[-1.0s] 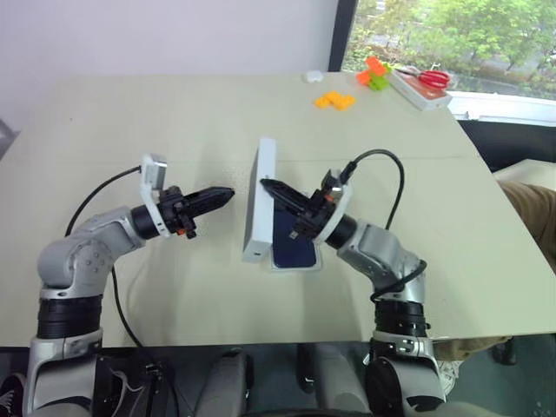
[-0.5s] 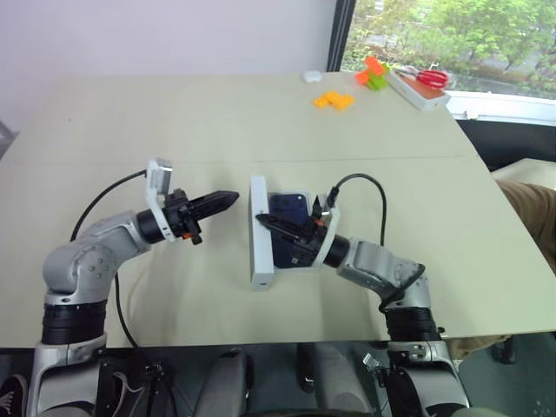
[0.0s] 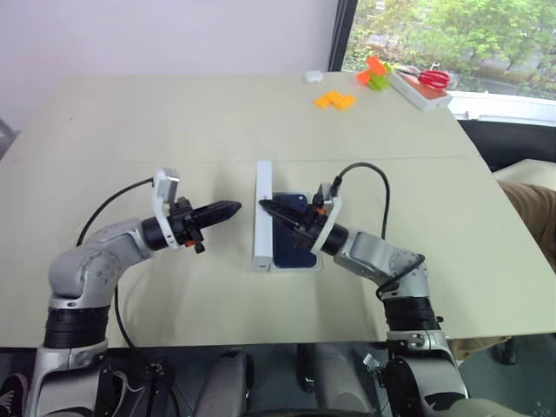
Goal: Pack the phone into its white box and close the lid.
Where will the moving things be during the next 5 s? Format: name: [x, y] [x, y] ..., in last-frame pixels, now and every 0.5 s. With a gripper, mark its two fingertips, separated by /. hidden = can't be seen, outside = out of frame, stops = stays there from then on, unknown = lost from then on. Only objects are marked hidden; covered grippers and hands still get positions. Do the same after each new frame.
white box lid with phone picture: [263, 215] [266, 220] [273, 218] [288, 226] [292, 228] [292, 228] [297, 228] [304, 228] stops
left gripper: [241, 204]/[240, 207] [257, 217]/[256, 220] [265, 216]/[264, 220] [282, 214]/[281, 217] [281, 218]/[280, 221] [266, 231]/[266, 233] [269, 233]/[268, 236] [277, 230]/[276, 233] [280, 224]/[280, 226] [284, 217]/[284, 219] [288, 209]/[288, 212]
right gripper: [259, 202]/[262, 206] [266, 194]/[268, 197] [301, 189]/[304, 193] [333, 195]/[326, 207] [334, 209]/[329, 216] [326, 217]/[325, 221] [325, 222]/[326, 224] [328, 224]/[329, 227] [327, 224]/[328, 226] [323, 221]/[324, 224] [319, 218]/[320, 221]

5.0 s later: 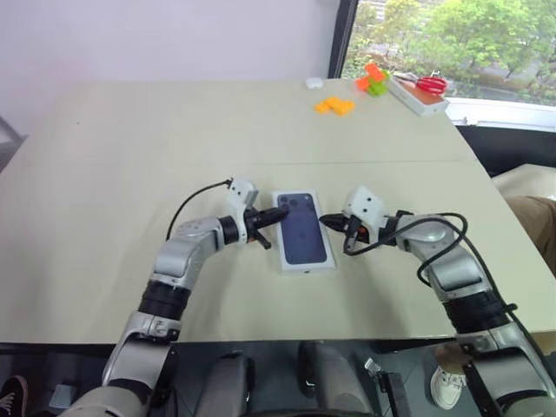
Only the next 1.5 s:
left gripper: [288, 209]/[288, 212] [258, 205]/[262, 214] [221, 200]/[232, 217] [187, 202]/[202, 226]
right gripper: [319, 218]/[320, 221] [338, 214]/[334, 226] [361, 198]/[352, 224] [391, 182]/[377, 218]

